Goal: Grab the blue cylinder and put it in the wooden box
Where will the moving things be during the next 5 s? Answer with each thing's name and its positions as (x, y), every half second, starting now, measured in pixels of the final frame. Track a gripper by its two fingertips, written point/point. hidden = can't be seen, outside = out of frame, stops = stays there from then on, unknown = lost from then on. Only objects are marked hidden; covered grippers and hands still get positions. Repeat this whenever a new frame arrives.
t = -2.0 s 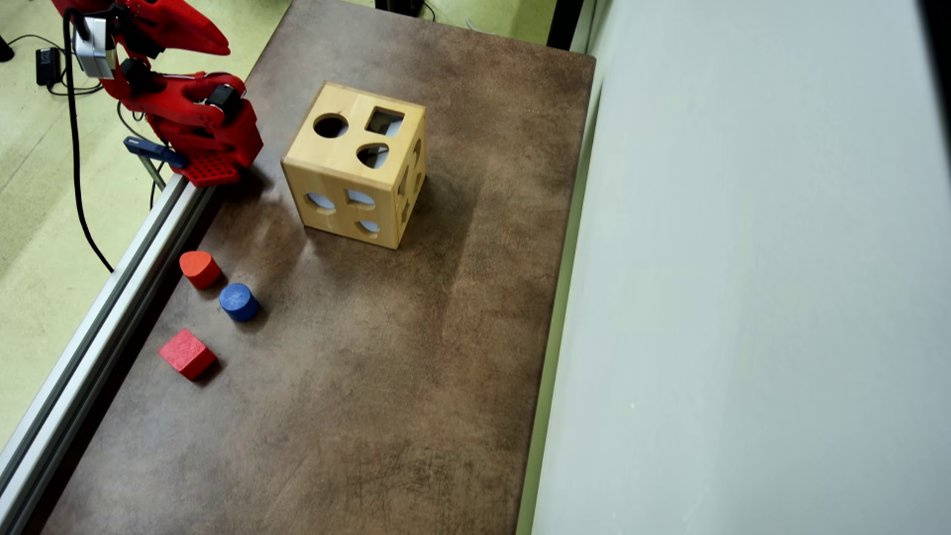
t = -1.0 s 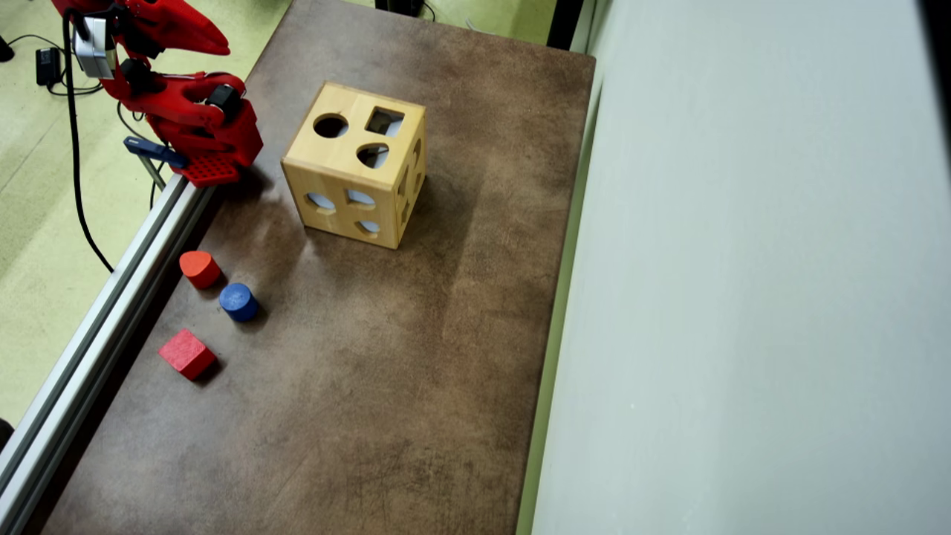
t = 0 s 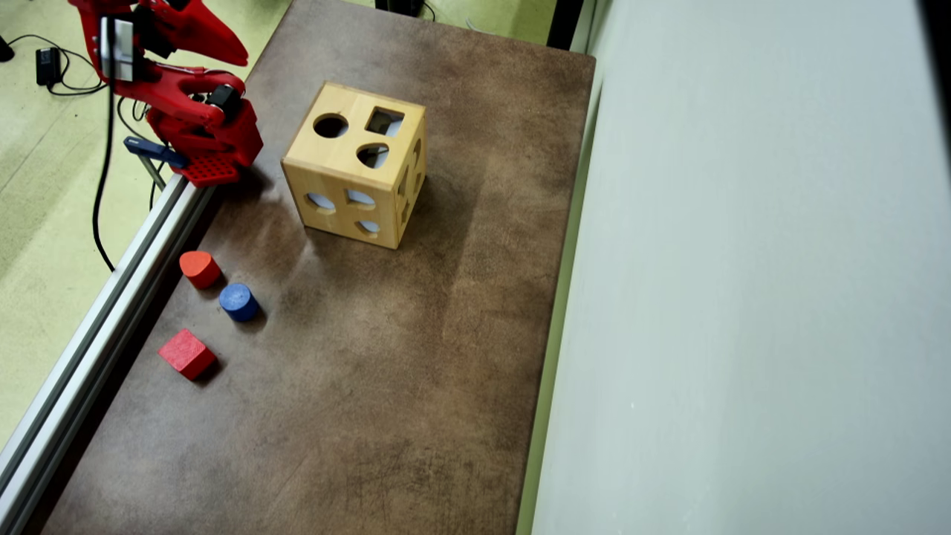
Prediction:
gripper: (254, 69)/(255, 68) (256, 106)/(257, 106) (231, 168)/(233, 169) (224, 201)/(227, 202) (205, 241)/(208, 242) (214, 258)/(217, 259) (221, 273)/(223, 275) (221, 274)/(236, 281) (221, 274)/(244, 284) (217, 275)/(244, 291) (218, 283)/(245, 298)

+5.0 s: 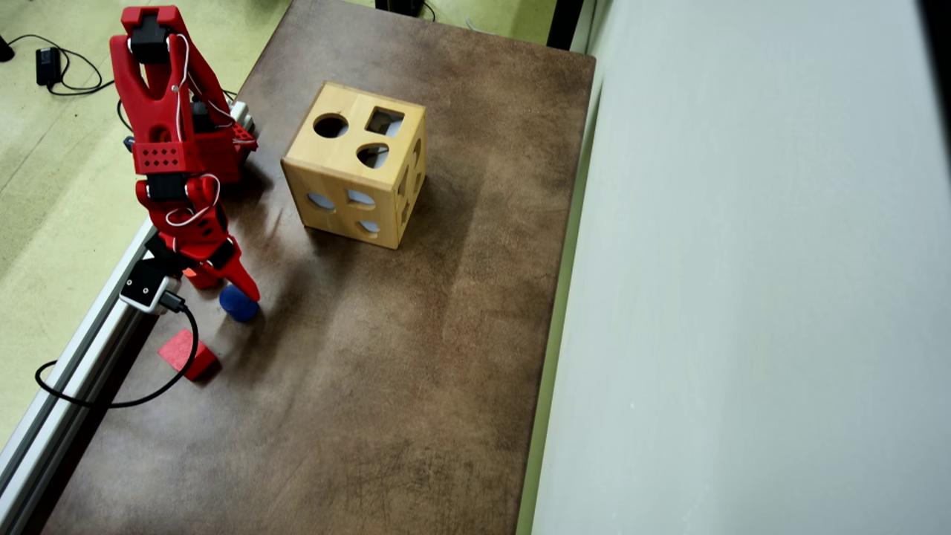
gripper: (218, 283)/(245, 298) (221, 291)/(248, 306) (223, 297)/(249, 312) (224, 301)/(251, 317) (226, 303)/(252, 318) (231, 303)/(257, 318) (231, 303)/(255, 317) (231, 303)/(249, 314) (231, 303)/(249, 314) (231, 303)/(248, 313) (232, 291)/(249, 301)

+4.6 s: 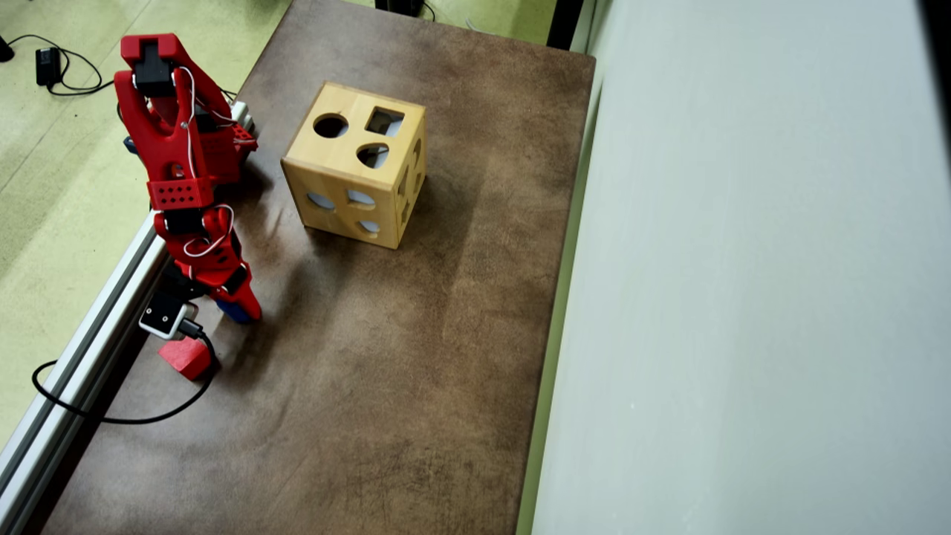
blue cylinder: (235, 305) (236, 298) (235, 290) (227, 279) (227, 245) (240, 205) (256, 165) (303, 132) (325, 119) stops
gripper: (231, 303)/(248, 313) (232, 290)/(249, 300) (231, 290)/(248, 299) (225, 283)/(242, 293) (218, 251)/(235, 260) (236, 208)/(255, 213) (254, 173)/(274, 177) (299, 142)/(320, 141) (311, 127)/(333, 124) (316, 126)/(337, 123) (318, 120)/(340, 117)

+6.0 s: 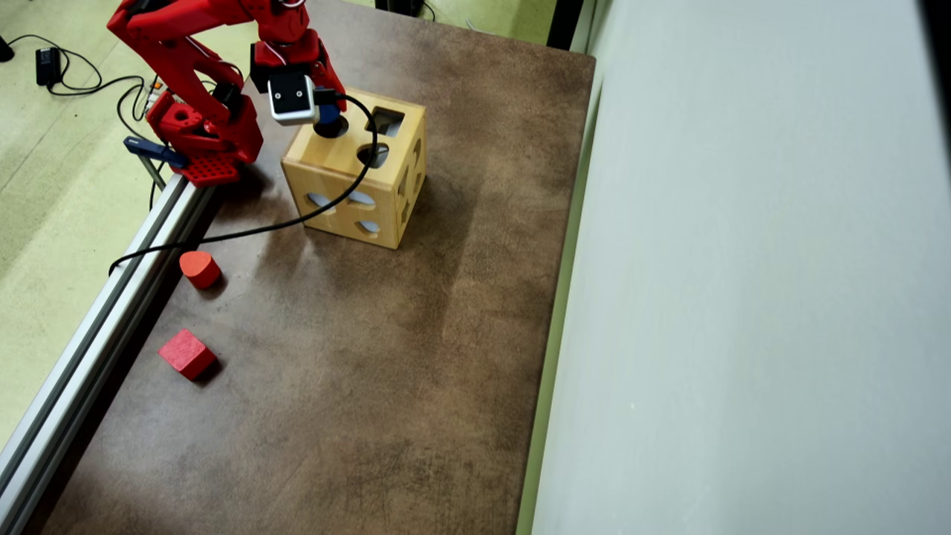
gripper: (310, 116)/(333, 114) (310, 115)/(333, 113) (308, 121)/(331, 121) (309, 121)/(340, 121) (303, 119)/(326, 117) (296, 136)/(312, 138) (303, 141)/(313, 142) (307, 141)/(317, 142) (311, 133)/(321, 134) (305, 130)/(309, 130) (308, 133)/(311, 133)

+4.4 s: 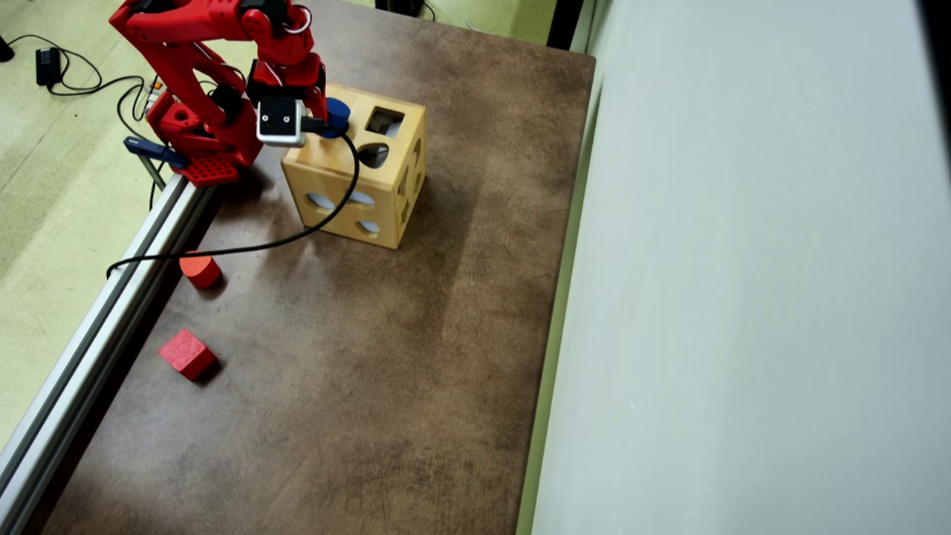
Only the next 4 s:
gripper: (306, 132)/(313, 133) (306, 134)/(309, 134) (316, 130)/(318, 130) (309, 105)/(311, 104) (324, 119)/(327, 119) (338, 107)/(340, 107) (321, 118)/(324, 117) (307, 110)/(308, 110) (268, 109)/(268, 109)

